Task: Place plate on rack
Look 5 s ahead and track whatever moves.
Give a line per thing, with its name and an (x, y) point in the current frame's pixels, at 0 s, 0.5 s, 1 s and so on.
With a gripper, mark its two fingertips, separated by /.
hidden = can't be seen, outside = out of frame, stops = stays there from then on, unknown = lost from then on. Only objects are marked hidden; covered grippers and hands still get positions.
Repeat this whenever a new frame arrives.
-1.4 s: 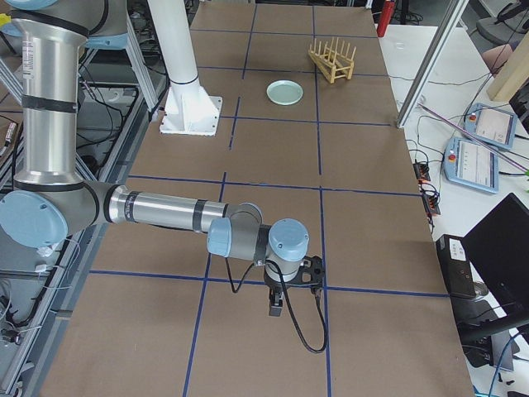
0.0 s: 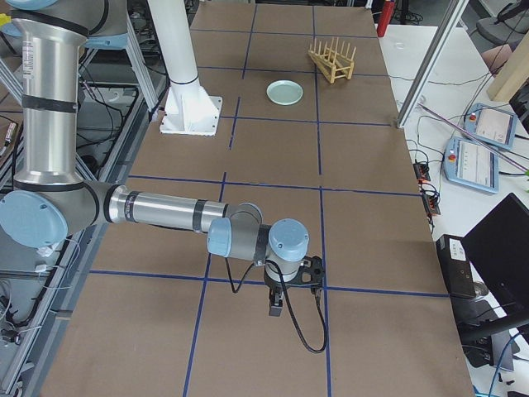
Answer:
pale green plate: (284, 93) (284, 93) (284, 93) (284, 93) (284, 93) (284, 93) (285, 92) (299, 78) (314, 61) (335, 33) (343, 27)
right gripper: outside outside outside (297, 80)/(293, 72) (296, 88)/(293, 82) (295, 96)/(293, 92) (294, 104)/(294, 101) (307, 83)/(306, 81) (321, 61)/(319, 58) (341, 27)/(340, 25) (347, 20)/(346, 17)

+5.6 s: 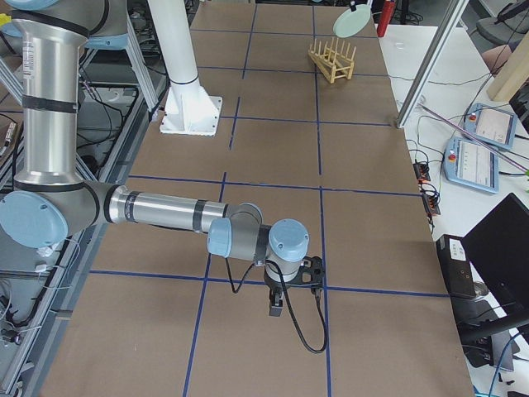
pale green plate: (352, 21) (351, 26) (349, 31) (348, 34) (347, 38) (345, 41) (345, 44) (344, 45) stops
right gripper: (354, 11)/(353, 8) (352, 15)/(351, 13) (349, 19)/(349, 17) (348, 23)/(347, 20) (347, 27)/(346, 24) (345, 30)/(345, 28) (345, 35)/(344, 32) (345, 35)/(343, 32) (345, 35)/(342, 32) (344, 33)/(341, 29) (343, 24)/(341, 20)

